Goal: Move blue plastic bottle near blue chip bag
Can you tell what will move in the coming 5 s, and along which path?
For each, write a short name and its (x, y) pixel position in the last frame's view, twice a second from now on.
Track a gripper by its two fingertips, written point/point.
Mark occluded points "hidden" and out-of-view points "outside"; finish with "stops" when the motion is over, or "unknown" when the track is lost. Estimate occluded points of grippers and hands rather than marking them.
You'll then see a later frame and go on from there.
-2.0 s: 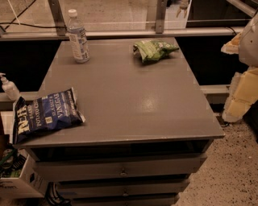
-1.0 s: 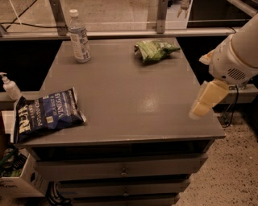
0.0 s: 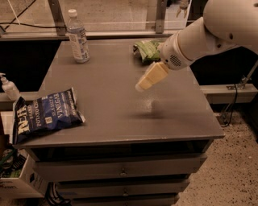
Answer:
robot gripper with yellow fingers: (138, 89)/(159, 47) (133, 87)/(154, 47) (118, 81)/(139, 47) (96, 71)/(121, 44) (80, 64)/(104, 43) (68, 58)/(89, 41) (56, 55)/(77, 40) (56, 51)/(66, 42) (58, 48)/(64, 42) (63, 46)/(68, 41) (67, 44)/(71, 40)

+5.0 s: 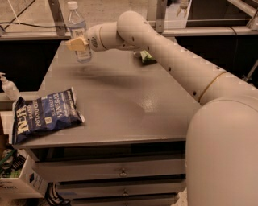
clear plastic bottle with blue label: (79, 35) (85, 36) (91, 38) (96, 38) (101, 37) (102, 46) (102, 60) (100, 70) (97, 78) (97, 80) (96, 80)
robot gripper with yellow fingers: (67, 44)/(71, 40) (72, 46)/(76, 41) (77, 48)/(81, 43) (82, 49)/(85, 44) (85, 48)/(89, 43) (87, 59)/(90, 53) (88, 72)/(91, 66) (87, 83)/(89, 76) (84, 90)/(87, 82) (83, 93)/(86, 85) (83, 93)/(86, 85)

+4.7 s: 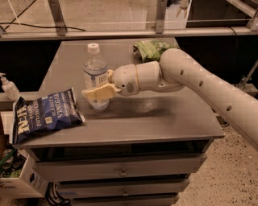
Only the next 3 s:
robot gripper with yellow fingers: (83, 93)/(86, 85) (83, 93)/(86, 85) (83, 94)/(86, 85) (85, 103)/(86, 79) (91, 111)/(90, 75) (102, 112)/(102, 72) (121, 103)/(127, 64)

